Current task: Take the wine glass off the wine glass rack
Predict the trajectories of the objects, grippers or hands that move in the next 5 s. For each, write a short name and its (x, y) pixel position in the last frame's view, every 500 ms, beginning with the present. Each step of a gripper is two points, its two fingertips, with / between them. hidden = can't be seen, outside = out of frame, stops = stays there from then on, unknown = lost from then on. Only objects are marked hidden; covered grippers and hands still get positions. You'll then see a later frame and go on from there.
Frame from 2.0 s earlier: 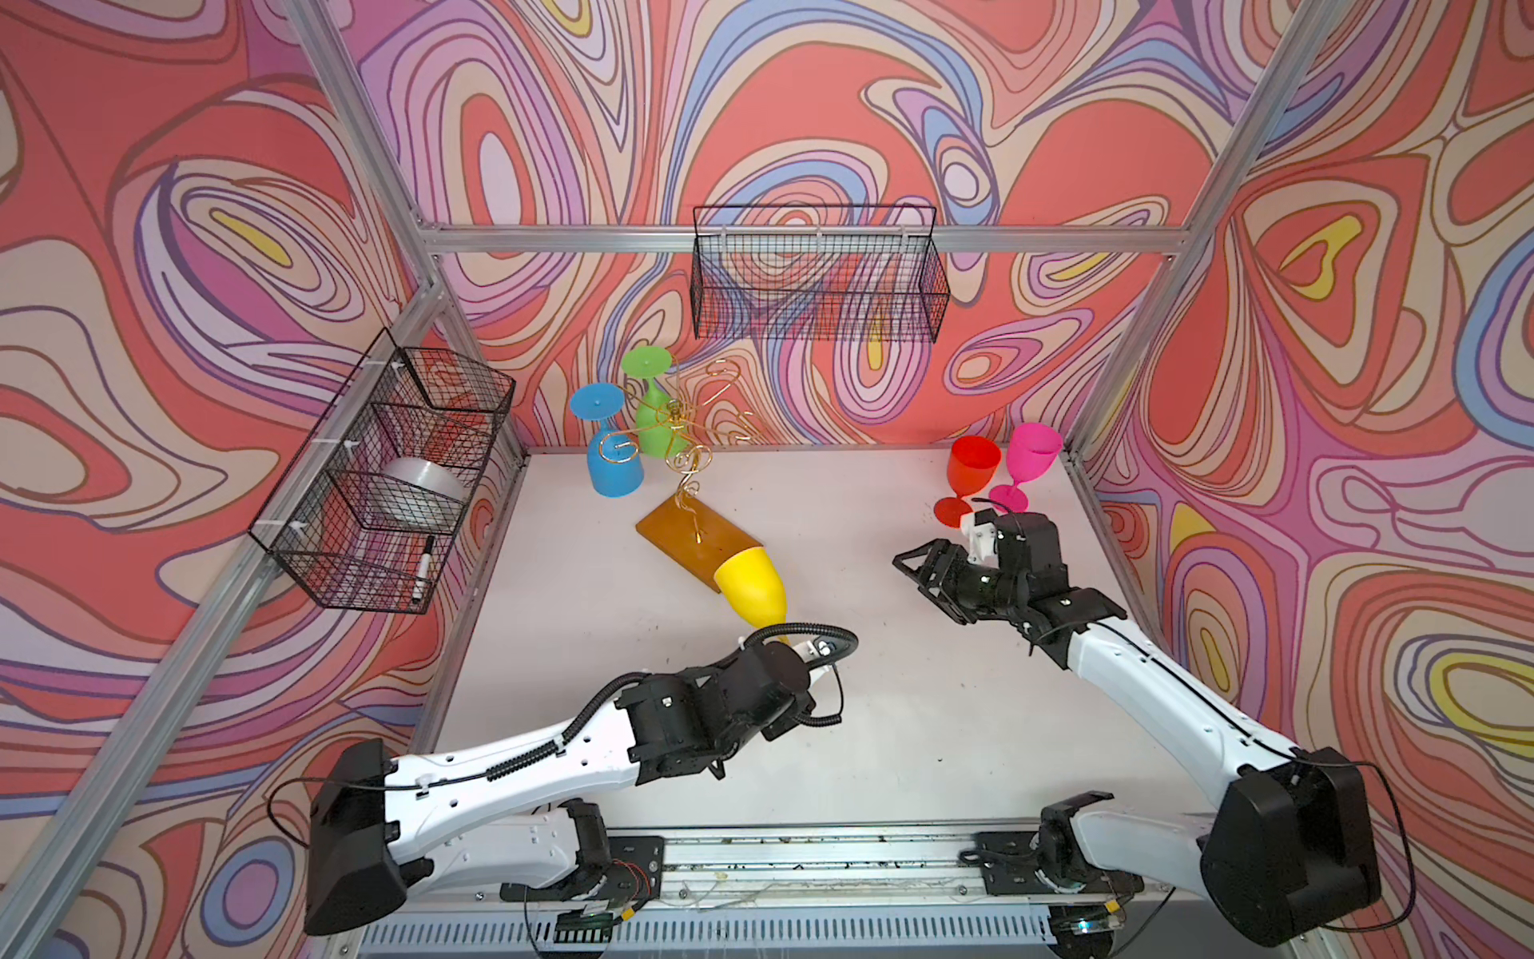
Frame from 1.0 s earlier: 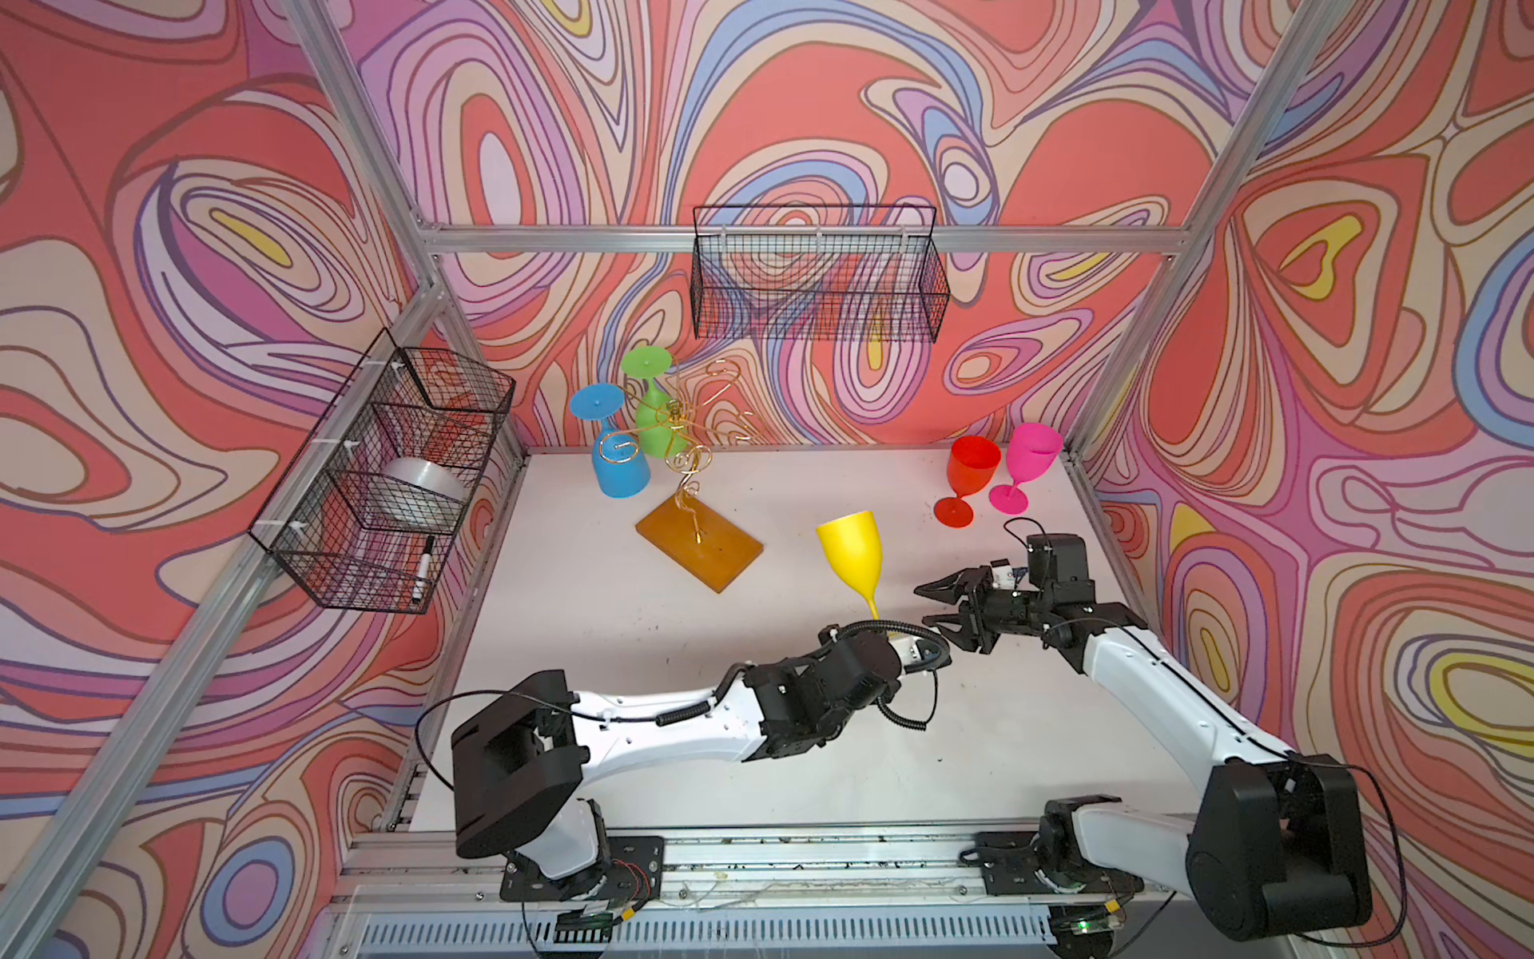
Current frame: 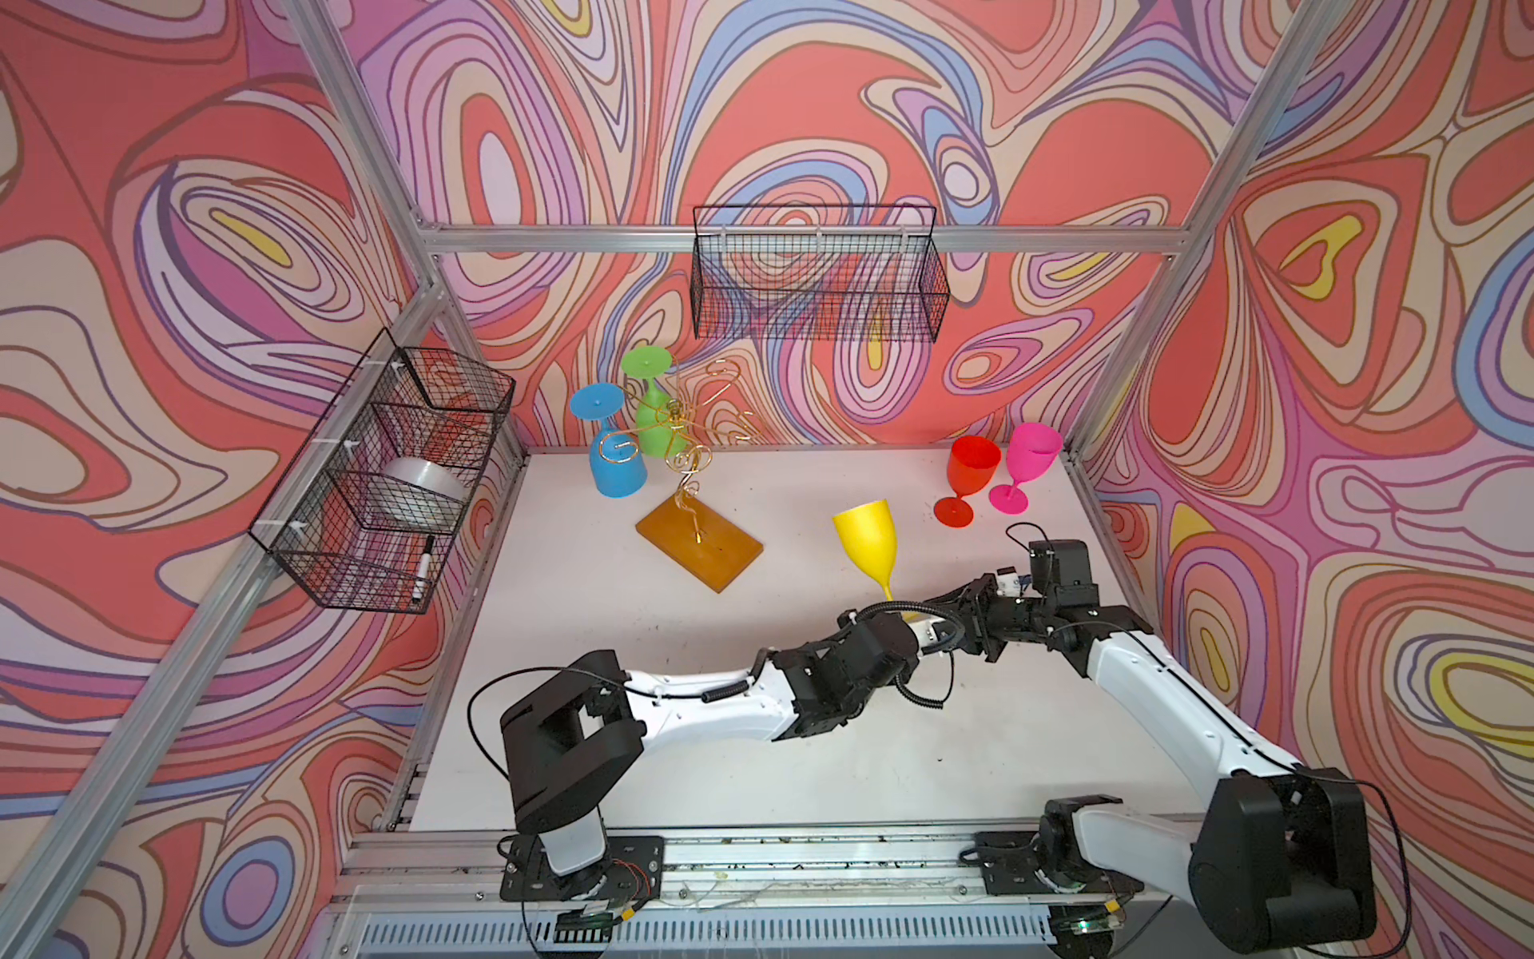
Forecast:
yellow wine glass: (870, 547) (880, 544) (880, 543) (878, 537) (881, 519) (892, 512) stops
robot's left gripper: (899, 614)/(900, 616) (906, 611)/(907, 614) (913, 610)/(913, 613) (902, 585)/(922, 621) (852, 559)/(892, 609) (860, 502)/(905, 541) (869, 498)/(907, 524) (879, 496)/(910, 515) (881, 495)/(909, 512) (894, 502)/(899, 505) (899, 501)/(901, 502)
robot's right gripper: (923, 605)/(928, 622) (924, 605)/(929, 621) (926, 605)/(926, 606) (926, 597)/(926, 597) (927, 568)/(927, 568) (940, 552)/(940, 552) (943, 547)/(943, 547) (944, 547)/(944, 547) (943, 547)/(943, 547) (943, 545)/(943, 545) (944, 533)/(954, 550)

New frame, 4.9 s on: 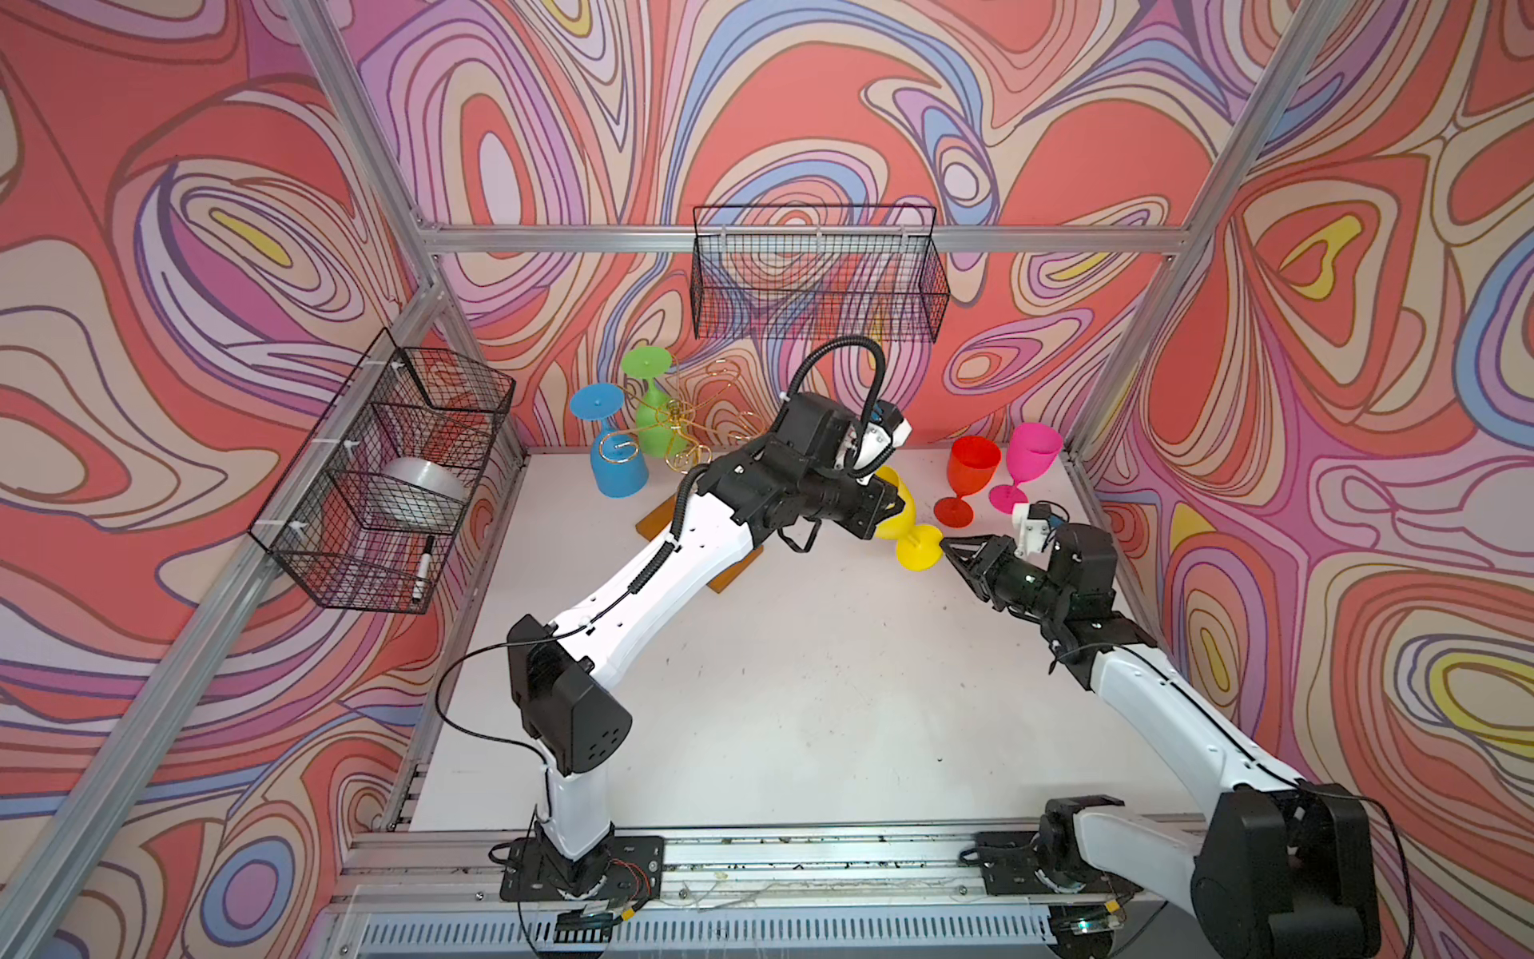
yellow wine glass: (894, 508) (869, 512) (844, 515) (827, 512) (811, 509) stops
robot's left gripper: (899, 505)/(901, 506) (886, 498)/(888, 500) (865, 516)/(867, 517) (855, 522)/(857, 523) (837, 516)/(838, 517) (833, 503)/(834, 504) (825, 489)/(842, 500) (815, 467)/(852, 493) (825, 439)/(870, 475) (803, 422)/(869, 463) (654, 434)/(738, 445)
robot's right gripper: (943, 541)/(947, 551) (965, 516)/(987, 543) (972, 518)/(999, 548) (971, 518)/(997, 548) (968, 519)/(996, 549) (966, 519)/(993, 548) (964, 518)/(991, 546) (964, 517)/(991, 546) (966, 512)/(993, 541) (975, 497)/(1009, 522) (923, 502)/(962, 505)

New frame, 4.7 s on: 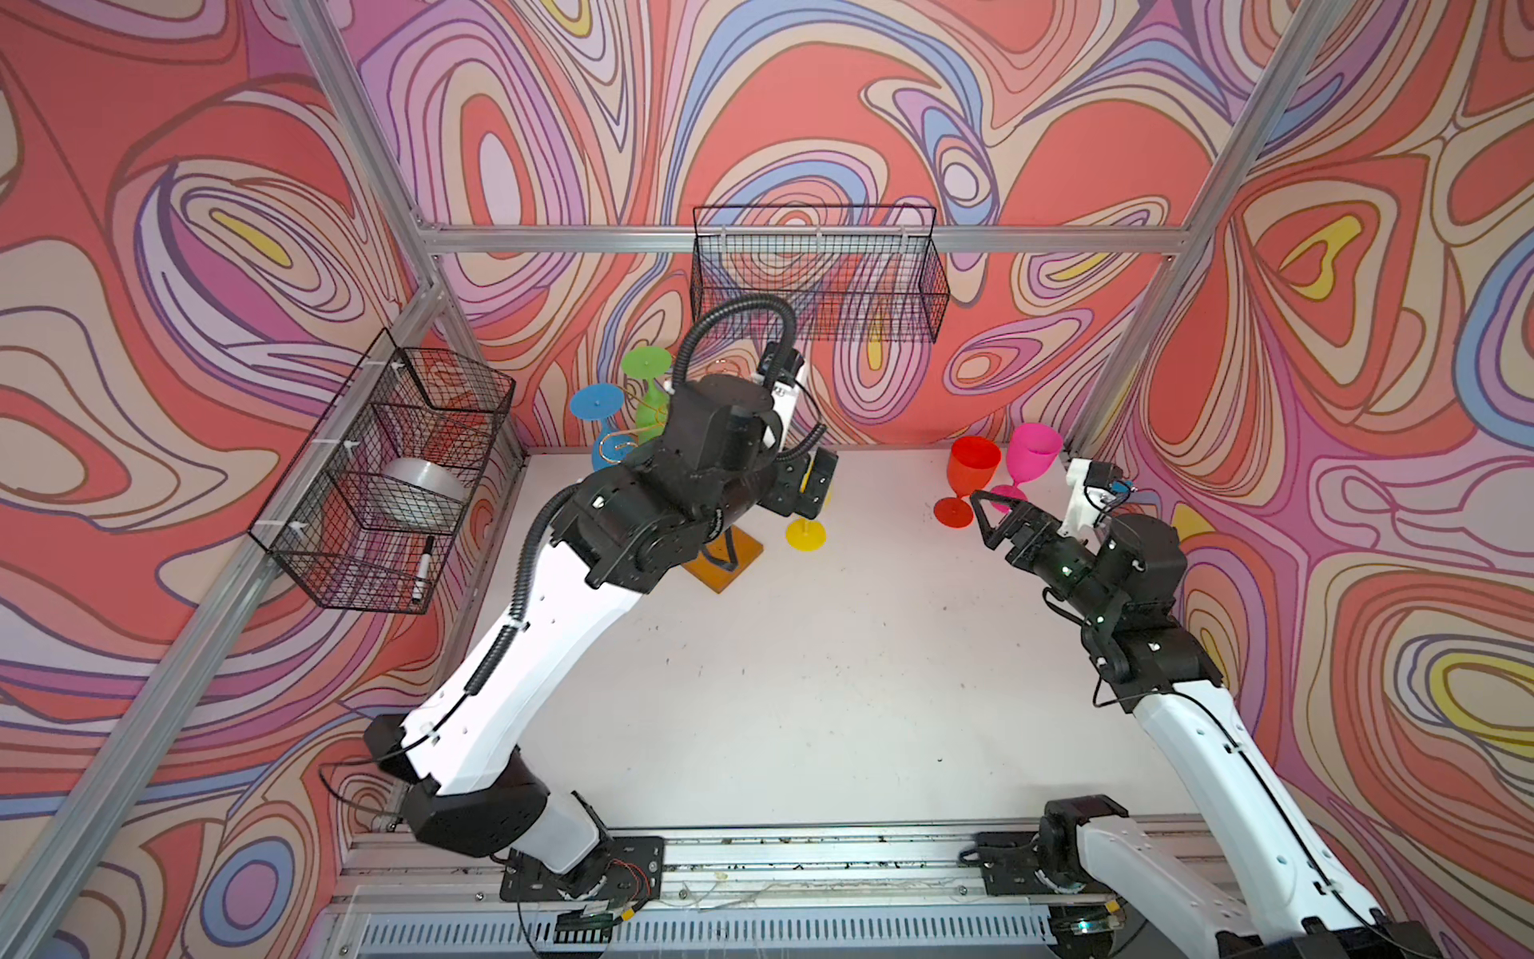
robot's left gripper: (754, 422)/(832, 455) (583, 439)/(660, 425) (572, 436)/(609, 400) (575, 440)/(592, 407) (583, 424)/(592, 395) (585, 411)/(589, 391) (585, 410)/(588, 397) (586, 408)/(586, 402) (584, 404)/(584, 401) stops
robot's right gripper: (973, 494)/(1009, 511) (867, 529)/(908, 515) (831, 560)/(874, 526) stops

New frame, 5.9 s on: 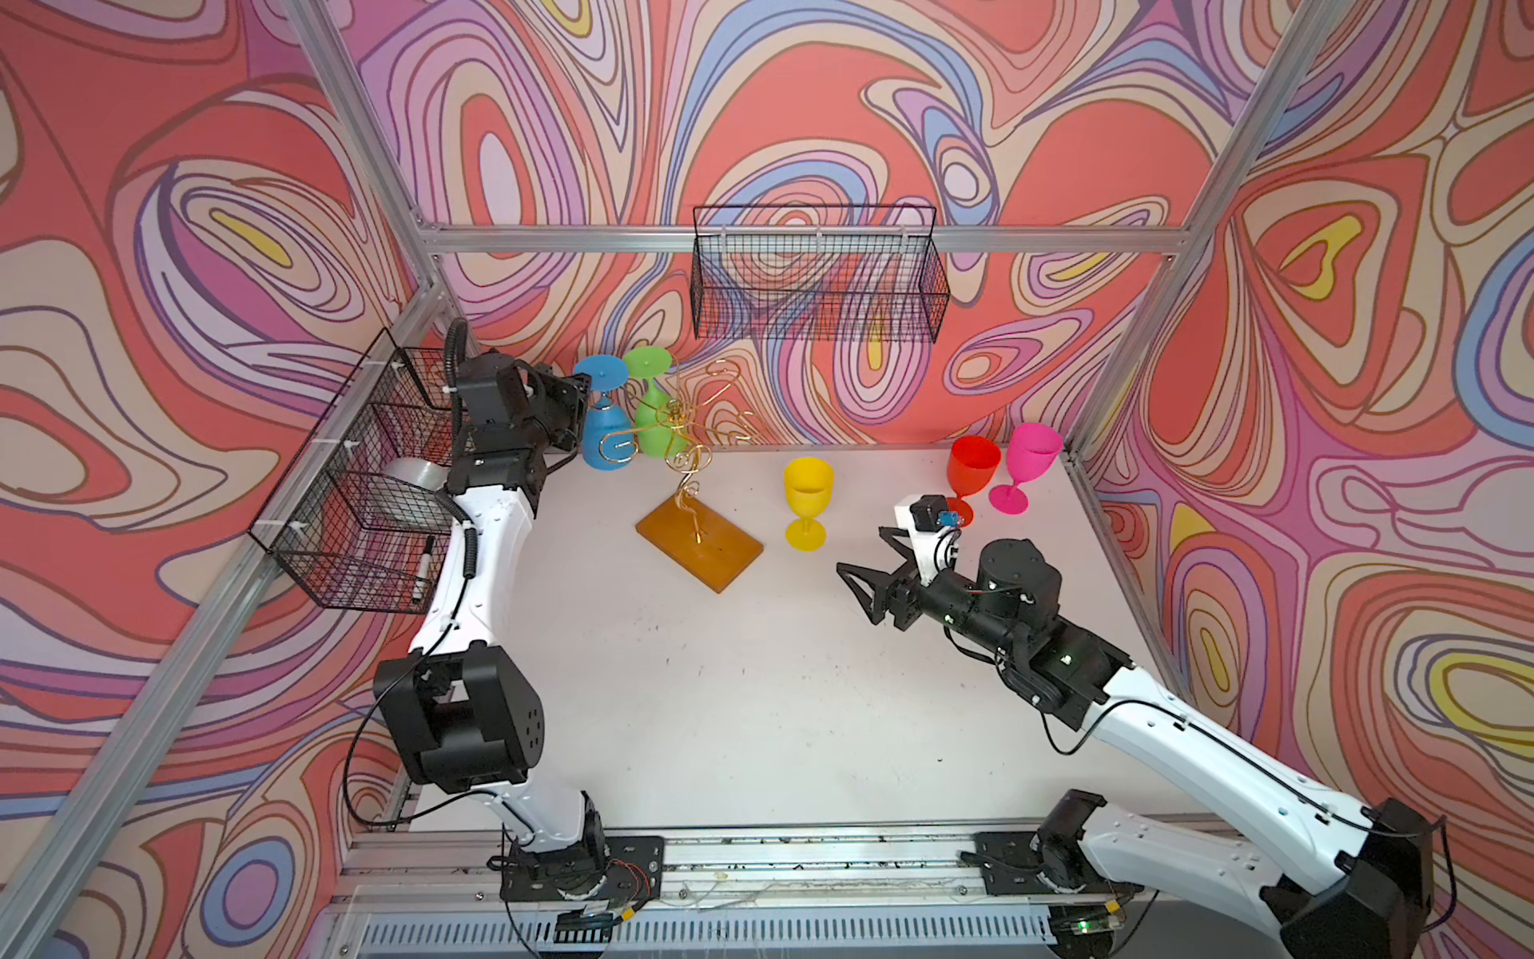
blue wine glass: (606, 420) (621, 417) (615, 432) (603, 445) (576, 457) (583, 507) (606, 567) (640, 614) (693, 639) (759, 628) (824, 620)
robot's left gripper: (587, 380)/(587, 377) (605, 379)/(605, 377) (606, 399)/(607, 397) (583, 414)/(584, 412) (555, 427)/(556, 424) (552, 462)/(552, 460) (598, 547)/(599, 545) (638, 602)/(640, 601) (718, 636)/(720, 636) (805, 664)/(807, 666) (871, 678)/(873, 680)
robot's right gripper: (838, 566)/(878, 534) (838, 566)/(879, 534) (838, 567)/(878, 535) (840, 567)/(879, 534) (839, 569)/(878, 537) (839, 570)/(878, 539) (840, 579)/(880, 558) (849, 587)/(891, 585) (853, 598)/(896, 606) (874, 596)/(915, 616) (905, 600)/(931, 633)

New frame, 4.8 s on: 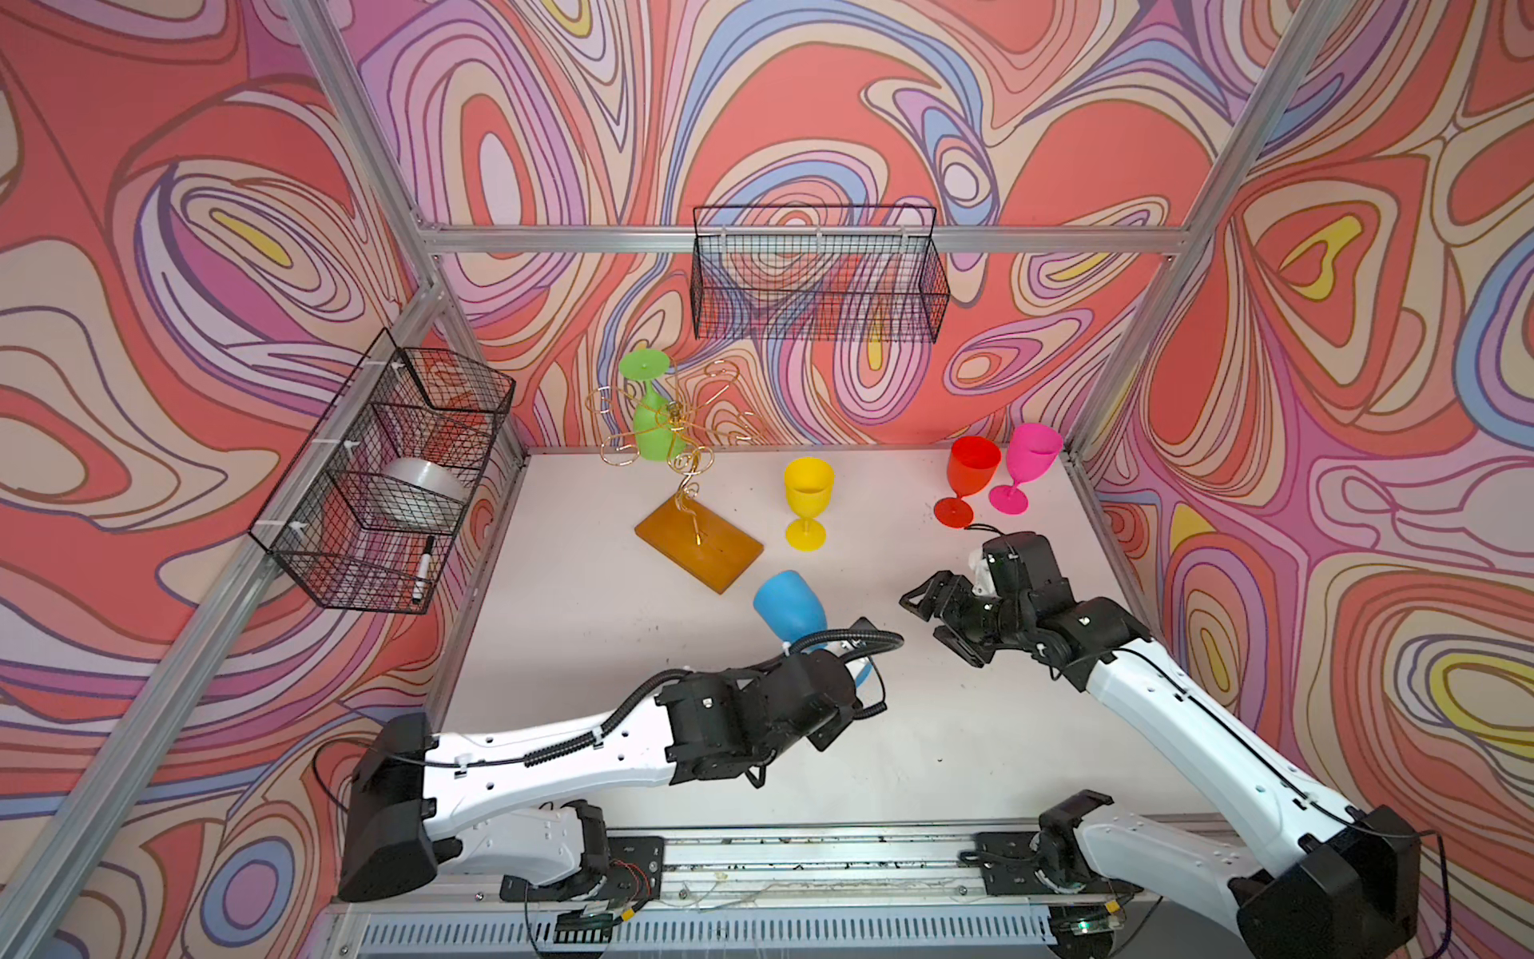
blue wine glass: (801, 619) (837, 611) (860, 597) (871, 570) (878, 554) (886, 556) (880, 556) (887, 553) (892, 544) stops
robot's left gripper: (844, 670)/(847, 672) (886, 674)/(888, 676) (900, 664)/(901, 667) (909, 634)/(910, 637) (910, 622)/(911, 624) (918, 624)/(919, 626) (919, 621)/(927, 636) (873, 576)/(915, 627) (834, 549)/(878, 592) (851, 522)/(883, 553) (869, 530)/(894, 554)
robot's right gripper: (903, 600)/(934, 631) (911, 611)/(931, 640) (917, 621)/(929, 642) (922, 623)/(931, 642) (925, 615)/(930, 628) (928, 616)/(931, 624) (931, 615)/(931, 615) (940, 603)/(940, 603) (948, 579)/(948, 579) (951, 566)/(951, 566) (957, 561)/(957, 561)

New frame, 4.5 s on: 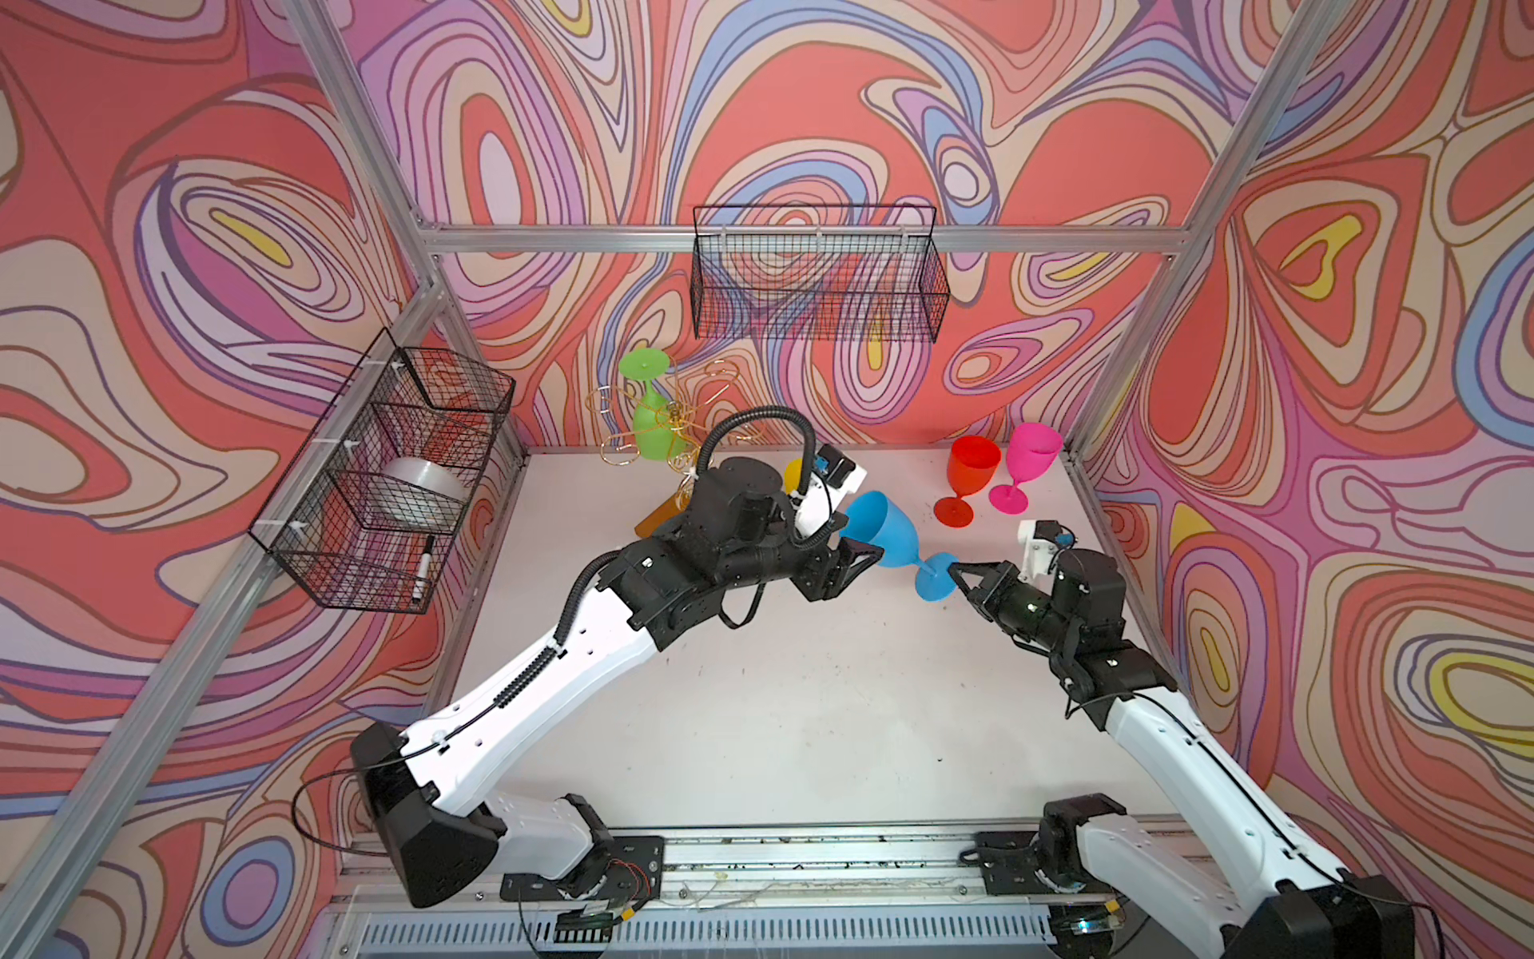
blue wine glass: (894, 539) (898, 539) (902, 541) (897, 551) (866, 563) (836, 575) (811, 573) stops
robot's left gripper: (847, 522)/(880, 553) (868, 529)/(894, 553) (886, 544)/(894, 552) (895, 555)/(897, 557) (870, 571)/(872, 573) (847, 585)/(849, 587) (834, 590)/(836, 592) (832, 581)/(833, 583) (828, 579)/(829, 581) (815, 562)/(840, 588) (807, 534)/(847, 573)
robot's right gripper: (951, 567)/(951, 567) (957, 561)/(957, 561) (957, 563)/(957, 563) (957, 566)/(958, 567) (951, 558)/(971, 576) (956, 552)/(983, 575) stops

